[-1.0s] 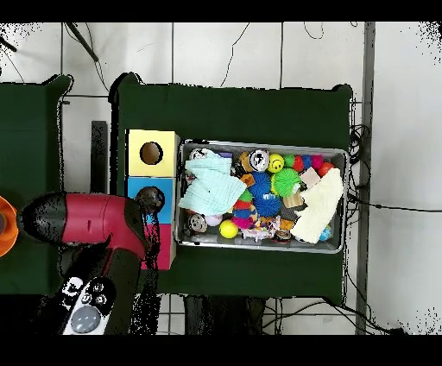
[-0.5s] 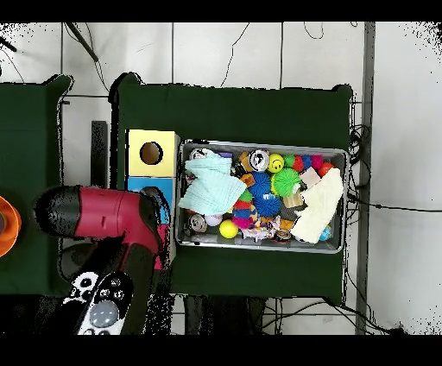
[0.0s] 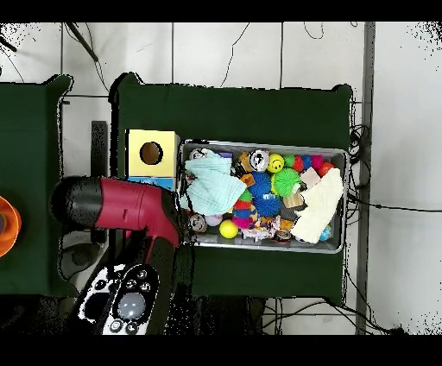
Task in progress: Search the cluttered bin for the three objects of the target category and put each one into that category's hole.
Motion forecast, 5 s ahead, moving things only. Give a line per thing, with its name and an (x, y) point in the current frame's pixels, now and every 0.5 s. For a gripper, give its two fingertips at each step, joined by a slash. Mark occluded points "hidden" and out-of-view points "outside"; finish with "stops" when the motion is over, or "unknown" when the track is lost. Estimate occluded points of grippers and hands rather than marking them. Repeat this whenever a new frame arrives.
crumpled bluish-white paper ball: (145, 189) (146, 182) (148, 179) (148, 179) (148, 179) (148, 179) (148, 179) (148, 179) (148, 179) (148, 179) hidden
gripper: (137, 195)/(140, 197) (133, 190)/(145, 200) (127, 195)/(139, 205) (129, 201)/(141, 211) (155, 192)/(166, 203) (177, 188)/(188, 198) (178, 190)/(189, 200) (178, 190)/(189, 200) (173, 193)/(184, 202) (167, 194)/(179, 204) (165, 184)/(177, 194)

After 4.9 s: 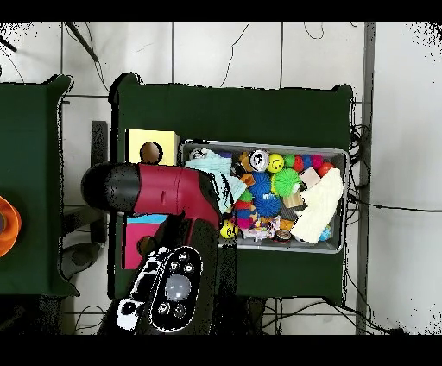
gripper: (165, 187)/(177, 197) (163, 177)/(175, 186) (157, 170)/(169, 179) (155, 165)/(167, 173) (156, 165)/(167, 172) (162, 169)/(162, 169) (162, 169)/(162, 169) (162, 169)/(162, 169) (156, 165)/(168, 172) stops

